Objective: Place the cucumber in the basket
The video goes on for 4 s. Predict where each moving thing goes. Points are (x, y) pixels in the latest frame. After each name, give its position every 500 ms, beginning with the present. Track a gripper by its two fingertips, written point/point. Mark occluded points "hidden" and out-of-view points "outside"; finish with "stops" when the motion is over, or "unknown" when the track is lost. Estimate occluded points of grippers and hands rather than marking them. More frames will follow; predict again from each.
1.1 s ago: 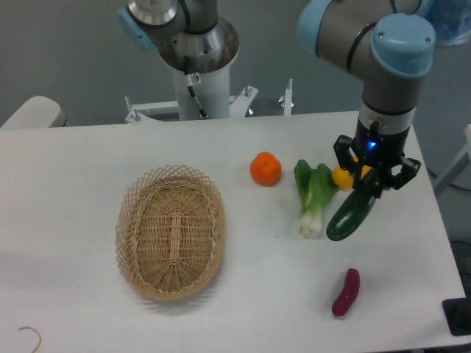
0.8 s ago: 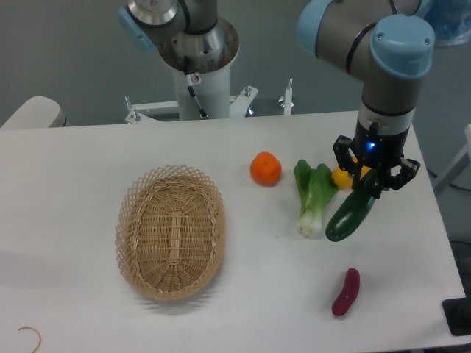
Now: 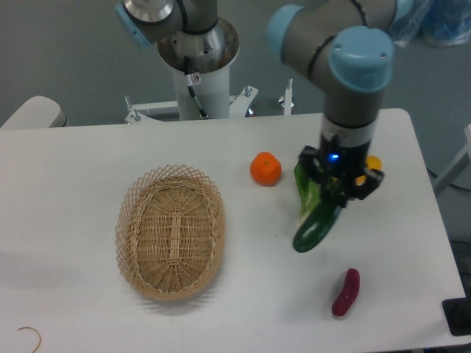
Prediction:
dark green cucumber: (319, 219) (236, 199) (177, 205) (177, 221) (177, 237) stops
gripper: (355, 203)/(340, 198) (270, 182)/(256, 178) (202, 182)/(188, 179) (201, 217)/(189, 214) (203, 223)/(190, 220) (219, 226)/(181, 218) (271, 228)/(229, 220) (358, 200)/(314, 187) (392, 158)/(349, 137)

